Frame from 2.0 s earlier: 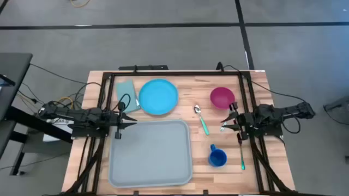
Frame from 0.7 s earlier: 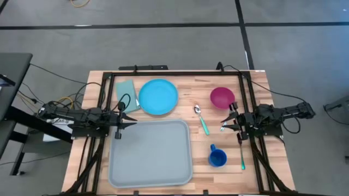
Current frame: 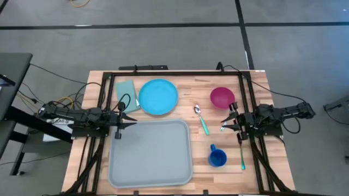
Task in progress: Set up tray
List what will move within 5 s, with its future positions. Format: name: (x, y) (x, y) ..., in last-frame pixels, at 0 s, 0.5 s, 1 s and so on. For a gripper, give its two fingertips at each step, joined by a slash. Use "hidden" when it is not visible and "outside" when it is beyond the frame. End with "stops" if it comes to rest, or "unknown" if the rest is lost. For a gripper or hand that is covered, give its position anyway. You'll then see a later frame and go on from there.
robot's left gripper: (137, 121)/(137, 123) (137, 121)/(137, 123) (137, 121)/(137, 123) (137, 121)/(137, 123) (137, 121)/(137, 123) (137, 121)/(137, 123) (137, 121)/(137, 123) (137, 120)/(137, 121) (137, 110)/(137, 112) stops
robot's right gripper: (221, 126)/(220, 123) (221, 126)/(220, 123) (221, 126)/(220, 123) (221, 126)/(220, 123) (221, 126)/(220, 123) (221, 126)/(220, 123) (220, 125)/(220, 122) (221, 125)/(220, 122) (224, 126)/(223, 122) (227, 118)/(226, 114) (220, 134)/(217, 128)

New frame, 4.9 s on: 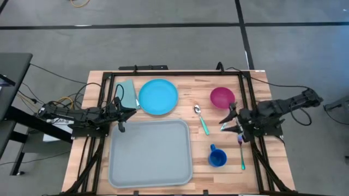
blue mug: (218, 157) (218, 157) (218, 157) (219, 158) (198, 143) (184, 130) (182, 129) stops
robot's left gripper: (136, 109)/(137, 111) (132, 100)/(133, 101) (129, 96)/(130, 97) (129, 97)/(130, 98) (129, 97)/(130, 98) stops
robot's right gripper: (221, 131)/(218, 125) (218, 148)/(217, 141) (217, 153)/(217, 147) (218, 151)/(218, 151) (199, 140)/(199, 139) (183, 123)/(183, 122) (183, 123)/(183, 121) (180, 122)/(179, 119) (180, 120)/(179, 115) (188, 110)/(187, 106) (196, 116)/(194, 112)

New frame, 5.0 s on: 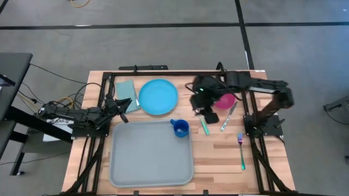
light blue plate: (158, 97) (158, 97) (158, 97) (158, 97) (158, 97) (158, 97) (158, 97) (158, 97) (158, 97) (153, 95) (150, 109)
robot's left gripper: (131, 99)/(132, 100) (135, 106)/(136, 108) (130, 97)/(131, 98) (125, 87)/(127, 90) (145, 95)/(148, 101) (153, 115)/(154, 120) (154, 110)/(155, 114) (154, 110)/(155, 115) (155, 111)/(155, 115) (155, 111)/(155, 111) (154, 120)/(154, 120)
robot's right gripper: (196, 116)/(194, 112) (206, 119)/(205, 115) (206, 115)/(205, 110) (205, 108)/(205, 103) stops

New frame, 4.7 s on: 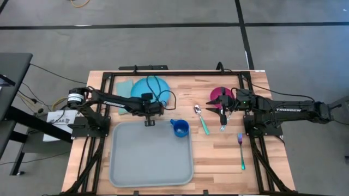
light blue plate: (151, 94) (149, 119) (148, 139) (148, 145) (148, 151) (150, 154) (153, 154) (156, 154) stops
robot's left gripper: (153, 109)/(153, 109) (152, 136)/(152, 136) (149, 164)/(149, 164) (153, 173)/(153, 175) (156, 170)/(157, 174) (161, 156)/(161, 156) (165, 154)/(165, 154) (172, 157)/(172, 157) (177, 156)/(177, 156) (178, 157)/(178, 157) (180, 156)/(180, 156)

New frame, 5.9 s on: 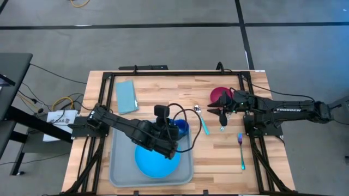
magenta bowl: (222, 98) (222, 98) (222, 98) (222, 97) (211, 102) (184, 118) (163, 136) (162, 151) (160, 154) (156, 153) (153, 152)
robot's left gripper: (171, 119)/(171, 121) (171, 106)/(171, 111) (158, 94)/(160, 100) (159, 97)/(160, 103) (158, 94)/(160, 100) (153, 75)/(156, 80) (150, 68)/(154, 73) (152, 74)/(156, 79) (154, 79)/(158, 84) stops
robot's right gripper: (207, 110)/(207, 106) (210, 111)/(211, 106) (212, 108)/(214, 103) (215, 108)/(217, 104) (210, 109)/(210, 109) (185, 132)/(185, 132) (171, 155)/(171, 155) (175, 162)/(175, 162) (171, 163)/(170, 163) (169, 159)/(165, 156) (177, 153)/(173, 150)

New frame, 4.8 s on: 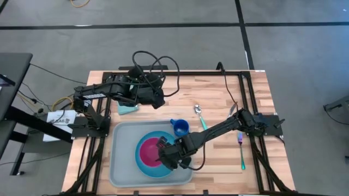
robot's left gripper: (154, 79)/(158, 84) (156, 86)/(159, 91) (159, 107)/(159, 108) (155, 143)/(155, 143) (162, 147)/(162, 147) (164, 150)/(164, 150) (169, 151)/(169, 151) (170, 151)/(170, 151) (171, 151)/(171, 151) (158, 134)/(158, 134) (137, 118)/(137, 118)
robot's right gripper: (169, 156)/(166, 153) (191, 147)/(189, 143) (203, 116)/(203, 116) (215, 114)/(215, 114) (212, 118)/(212, 117) stops

